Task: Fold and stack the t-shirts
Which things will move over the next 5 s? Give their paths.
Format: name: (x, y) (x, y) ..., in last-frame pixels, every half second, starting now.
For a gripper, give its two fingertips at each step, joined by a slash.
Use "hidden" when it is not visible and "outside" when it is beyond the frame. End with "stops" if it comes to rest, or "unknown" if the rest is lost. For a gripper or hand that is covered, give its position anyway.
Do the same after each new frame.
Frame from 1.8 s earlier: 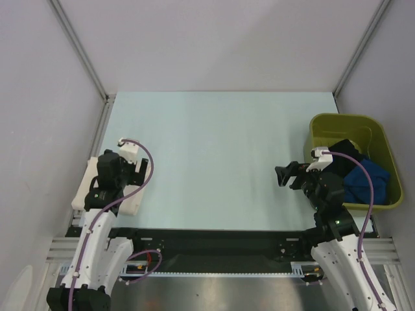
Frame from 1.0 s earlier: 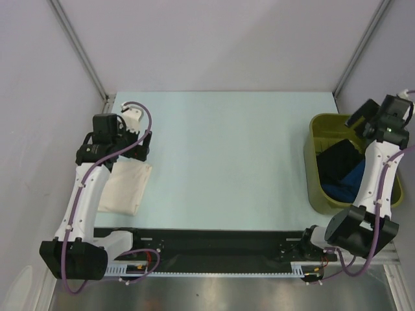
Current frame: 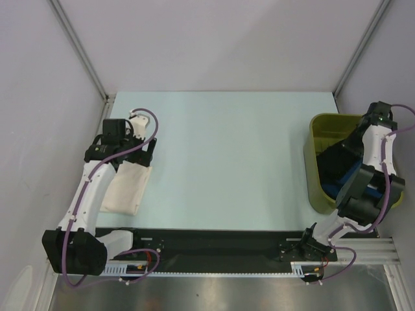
black t-shirt: (342, 161) (346, 134) (312, 105) (237, 134) (201, 178) (207, 190) (207, 190) (209, 190) (217, 190) (220, 189) (227, 181)
robot's left gripper: (130, 150)/(151, 158) (129, 149)/(150, 157) (127, 144)/(149, 152) (127, 142)/(149, 150) (138, 147)/(157, 157) (168, 186)/(179, 202) (177, 202)/(177, 202) (166, 162)/(166, 162) (179, 168)/(190, 184) (181, 193)/(181, 193) (177, 141)/(180, 144)
robot's right gripper: (345, 153)/(345, 153) (387, 80)/(387, 80) (315, 25)/(315, 25) (258, 25)/(258, 25) (254, 108)/(264, 114) (246, 161)/(262, 164) (250, 182)/(262, 185) (254, 177)/(254, 177) (279, 172)/(279, 172) (287, 176)/(287, 176) (287, 182)/(287, 182)

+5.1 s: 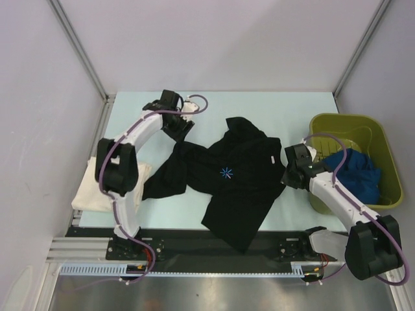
robot's left gripper: (174, 134)/(182, 141) (171, 159)/(181, 171) (176, 181)/(182, 195) (183, 173)/(183, 173) (156, 142)/(156, 142) (152, 138)/(164, 148) (143, 171)/(152, 184) (149, 175)/(153, 181) (152, 178)/(152, 178) (145, 163)/(145, 163) (140, 160)/(140, 160)
robot's right gripper: (287, 182)/(287, 182) (286, 181)/(286, 181) (285, 182)/(285, 182) (291, 181)/(291, 181) (300, 170)/(300, 170) (290, 158)/(301, 162) (286, 184)/(299, 189) (280, 194)/(292, 200) (277, 199)/(288, 205) (279, 205)/(292, 215) (284, 201)/(284, 201)

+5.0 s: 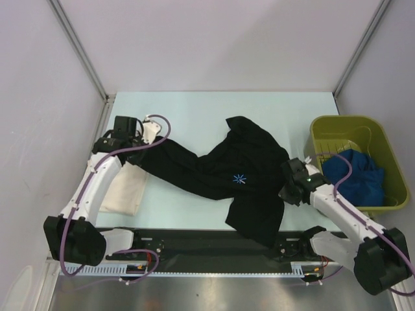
black t-shirt: (228, 175) (208, 131) (233, 140) (227, 121) (210, 83) (225, 105) (219, 139) (220, 135) (220, 129) stops
robot's left gripper: (139, 158)/(139, 158) (100, 100)/(100, 100) (66, 95)/(66, 95) (109, 61)/(109, 61) (89, 13)/(89, 13) (130, 114)/(130, 114) (130, 171)/(130, 171) (133, 142)/(133, 142) (138, 131)/(138, 131) (130, 128)/(144, 132) (145, 143)/(153, 151)
robot's right gripper: (284, 198)/(284, 198) (330, 106)/(330, 106) (370, 87)/(370, 87) (305, 15)/(305, 15) outside (294, 95)/(294, 95) (287, 161)/(287, 161) (281, 141)/(281, 141) (276, 124)/(276, 124) (275, 117)/(281, 121) (278, 133)/(283, 135)

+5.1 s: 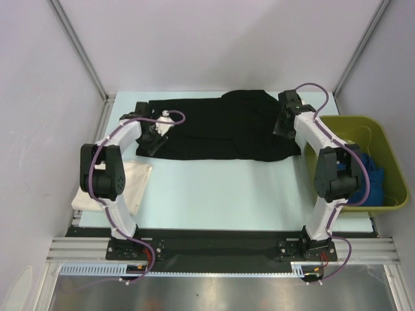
black t-shirt: (220, 127) (220, 127) (220, 127) (220, 127) (220, 128) (216, 133) stops
robot's left gripper: (145, 145)/(153, 154) (146, 152)/(147, 152) (136, 147)/(136, 147) (140, 144)/(146, 153) (143, 154)/(143, 154) (125, 154)/(125, 154) (117, 132)/(127, 145) (127, 133)/(138, 141) (133, 137)/(138, 140) (135, 140)/(135, 140) (133, 138)/(133, 138)
robot's right gripper: (279, 135)/(284, 137) (284, 148)/(293, 152) (289, 152)/(289, 152) (288, 154)/(288, 154) (288, 154)/(288, 154) (283, 167)/(283, 167) (278, 153)/(283, 155) (271, 147)/(278, 149) (270, 150)/(270, 150) (273, 146)/(273, 146) (275, 133)/(275, 133)

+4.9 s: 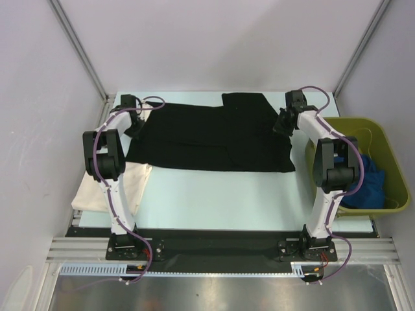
robot's left gripper: (133, 138)/(133, 138) (129, 136)/(136, 139) (149, 143)/(159, 154) (157, 160)/(160, 165) (155, 159)/(155, 159) (152, 157)/(152, 157) (146, 162)/(146, 162) (140, 120)/(150, 131) (132, 107)/(148, 110) (124, 108)/(141, 105) (136, 114)/(147, 109)
robot's right gripper: (275, 135)/(275, 135) (278, 135)/(286, 138) (287, 162)/(296, 164) (289, 172)/(291, 173) (287, 165)/(294, 169) (285, 169)/(287, 170) (285, 173)/(285, 173) (274, 144)/(284, 148) (270, 96)/(279, 100) (263, 108)/(270, 112) (268, 110)/(274, 113)

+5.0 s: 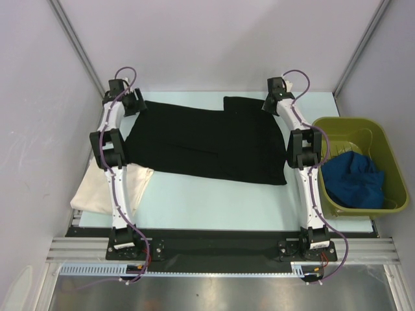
black t-shirt: (209, 142) (209, 142) (209, 147) (209, 152) stops
robot's left gripper: (136, 113)/(148, 109) (147, 111)/(147, 111) (138, 101)/(138, 101) (137, 134)/(141, 135) (128, 115)/(141, 118) (138, 123)/(149, 124) (134, 126)/(144, 128) (142, 128)/(142, 128) (135, 124)/(142, 125) (139, 129)/(139, 129) (136, 111)/(136, 111)
robot's right gripper: (268, 111)/(274, 113) (269, 113)/(269, 113) (274, 112)/(274, 112) (272, 152)/(272, 152) (274, 127)/(280, 129) (269, 133)/(270, 134) (269, 133)/(269, 133) (270, 129)/(270, 129) (270, 127)/(270, 127) (270, 126)/(270, 126) (273, 114)/(273, 114)

